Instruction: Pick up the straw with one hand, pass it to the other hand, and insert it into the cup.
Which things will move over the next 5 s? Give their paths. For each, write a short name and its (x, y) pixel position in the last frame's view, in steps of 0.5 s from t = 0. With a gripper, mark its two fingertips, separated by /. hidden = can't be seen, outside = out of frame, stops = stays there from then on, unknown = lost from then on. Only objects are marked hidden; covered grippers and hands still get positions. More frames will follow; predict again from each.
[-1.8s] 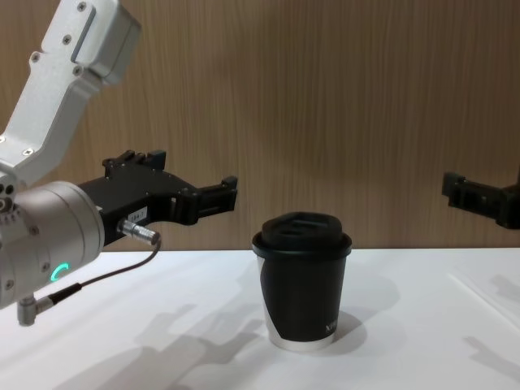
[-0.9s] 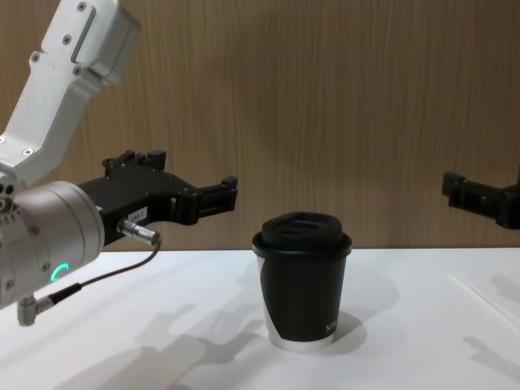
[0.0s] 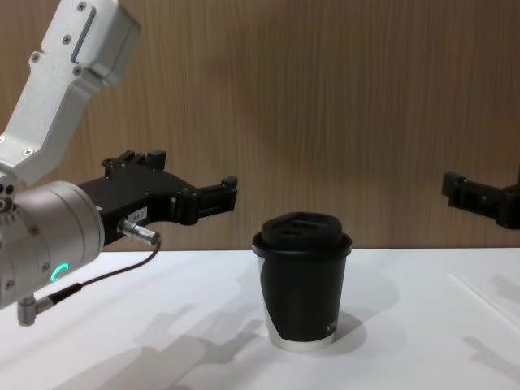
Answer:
right gripper: (448, 184)/(518, 166) (452, 191)/(518, 172) (457, 198)/(518, 178) (461, 203)/(518, 183) (476, 215)/(518, 194) (494, 237)/(518, 215) (506, 260)/(518, 238) (511, 277)/(518, 254) (514, 289)/(518, 267) (517, 303)/(518, 280) (518, 314)/(518, 290)

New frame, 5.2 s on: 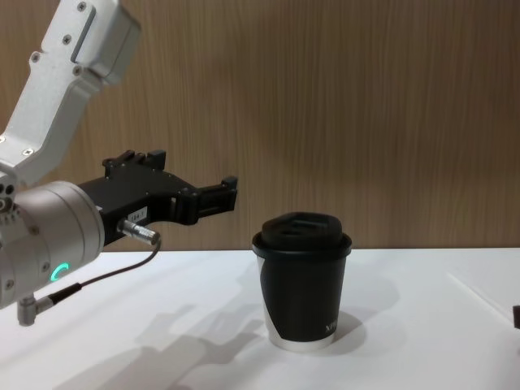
white straw: (491, 303) (491, 303) (491, 303) (491, 303) (491, 303) (491, 303) (484, 303) (485, 286) (483, 205) (481, 124) (477, 57)
right gripper: (517, 317)/(518, 293) (513, 323)/(518, 299) (510, 330)/(518, 307) (515, 333)/(518, 316) (518, 336)/(518, 323) outside outside outside outside outside outside

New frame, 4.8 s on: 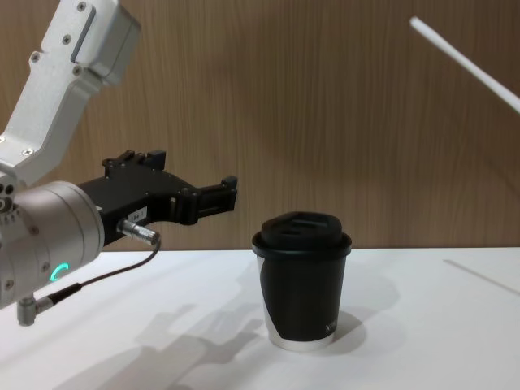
white straw: (479, 76) (474, 28) (463, 11) (445, 11) (439, 11) stops
left gripper: (160, 160)/(232, 189) (160, 160)/(232, 189) (160, 160)/(232, 189) (160, 160)/(232, 189) (149, 151)/(221, 174) (132, 132)/(195, 133) (151, 101)/(203, 72) (190, 59)/(237, 21) (240, 13)/(292, 0) (257, 0)/(309, 0) outside
right gripper: outside (512, 59)/(518, 62) (487, 23)/(492, 27) (450, 3)/(457, 8) (440, 0)/(446, 2) stops

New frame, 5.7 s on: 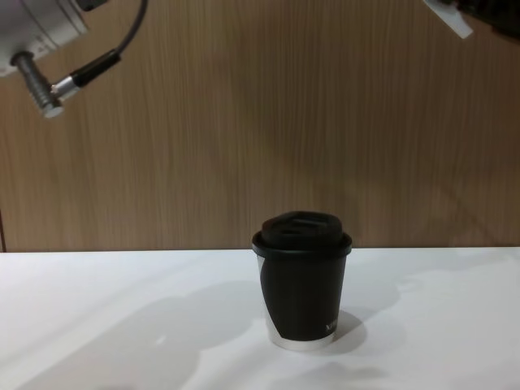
white straw: (438, 10) (438, 10) (438, 10) (438, 10) (438, 10) (438, 9) (428, 9) (377, 16) (328, 39) (287, 65) (262, 91)
left gripper: outside outside outside outside outside outside outside outside (313, 0)/(319, 0) (283, 17)/(287, 15) (262, 52)/(266, 52)
right gripper: (437, 0)/(444, 0) (437, 0)/(444, 0) (437, 0)/(444, 0) (437, 0)/(444, 0) (435, 0)/(444, 0) (424, 0)/(444, 0) (414, 0)/(444, 0) outside outside outside outside

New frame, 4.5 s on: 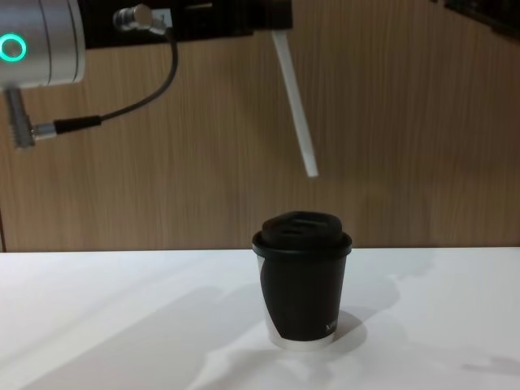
white straw: (287, 65) (262, 91) (259, 99) (258, 102) (263, 104) (269, 109) (272, 112) (273, 114) (275, 112) (277, 108) (278, 108)
left gripper: (283, 17)/(287, 15) (262, 52)/(266, 52) (259, 67)/(264, 67) (258, 72)/(263, 72) (264, 74)/(269, 74) (270, 80)/(275, 80) (274, 86)/(279, 86) (275, 89)/(280, 89) (277, 86)/(282, 86) (280, 81)/(285, 81) (281, 81)/(286, 81)

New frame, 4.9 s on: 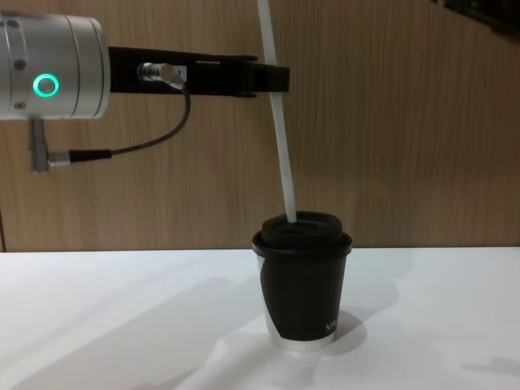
white straw: (277, 107) (279, 112) (282, 119) (280, 129) (279, 138) (283, 220) (279, 225) stops
left gripper: (280, 80)/(285, 80) (283, 85)/(288, 85) (286, 94)/(291, 94) (284, 104)/(289, 104) (282, 114)/(287, 114) (259, 118)/(301, 119) (237, 119)/(315, 123) (240, 98)/(324, 97) (253, 55)/(338, 44) (264, 24)/(351, 8) (269, 14)/(356, 0)

